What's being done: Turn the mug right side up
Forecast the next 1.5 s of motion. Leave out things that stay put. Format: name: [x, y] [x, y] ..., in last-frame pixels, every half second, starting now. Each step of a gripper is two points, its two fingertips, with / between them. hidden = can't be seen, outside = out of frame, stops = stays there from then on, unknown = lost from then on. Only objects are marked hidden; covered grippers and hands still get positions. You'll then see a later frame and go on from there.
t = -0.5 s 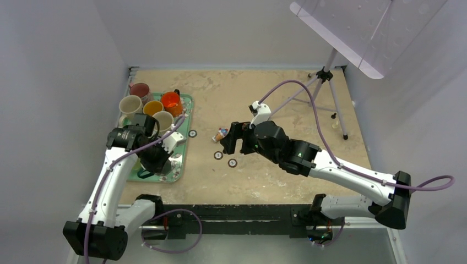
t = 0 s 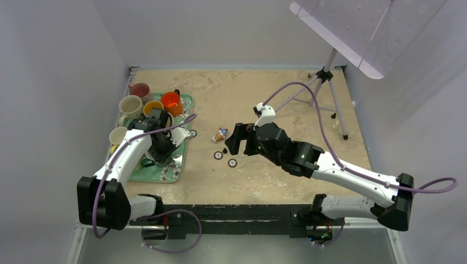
robot's left gripper: [163, 161]/[164, 162] [154, 130]/[173, 144] [133, 143]/[159, 143] unknown
robot's right gripper: [226, 141]/[247, 138] [254, 127]/[275, 129] [304, 124]/[326, 130] unknown

